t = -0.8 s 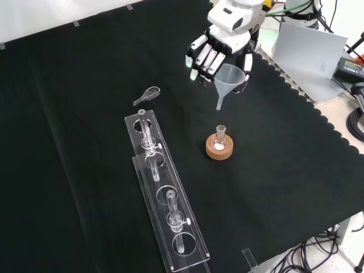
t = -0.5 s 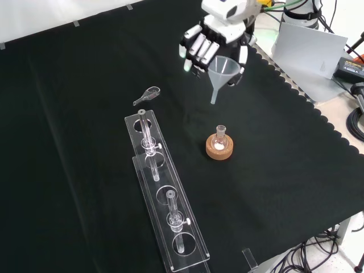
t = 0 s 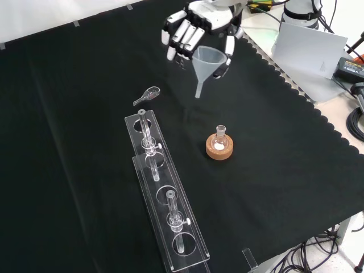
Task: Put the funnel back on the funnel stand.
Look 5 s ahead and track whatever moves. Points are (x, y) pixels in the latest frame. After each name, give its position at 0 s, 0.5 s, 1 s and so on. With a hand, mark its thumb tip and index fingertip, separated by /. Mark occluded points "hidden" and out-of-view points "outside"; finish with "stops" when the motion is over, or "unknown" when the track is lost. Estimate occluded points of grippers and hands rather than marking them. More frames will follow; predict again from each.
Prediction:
translucent plastic funnel: (207, 65) (184, 67) (168, 77) (151, 87) (142, 93) (144, 92) (145, 92) (145, 94) (148, 98) (149, 103) (146, 106)
white five-fingered robot hand: (217, 76)/(181, 65) (195, 77)/(159, 65) (179, 87)/(143, 79) (164, 97)/(128, 92) (155, 102)/(119, 100) (156, 102)/(121, 100) (158, 102)/(122, 101) (159, 104)/(121, 102) (162, 109)/(125, 108) (163, 113)/(127, 113) (161, 117)/(124, 117)

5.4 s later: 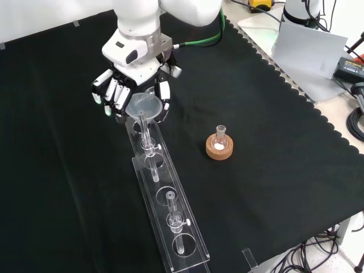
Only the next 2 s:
translucent plastic funnel: (144, 109) (141, 109) (138, 110) (138, 112) (137, 116)
white five-fingered robot hand: (159, 120)/(121, 120) (156, 119)/(118, 122) (154, 118)/(115, 123) (153, 118)/(114, 122) (156, 115)/(110, 121)

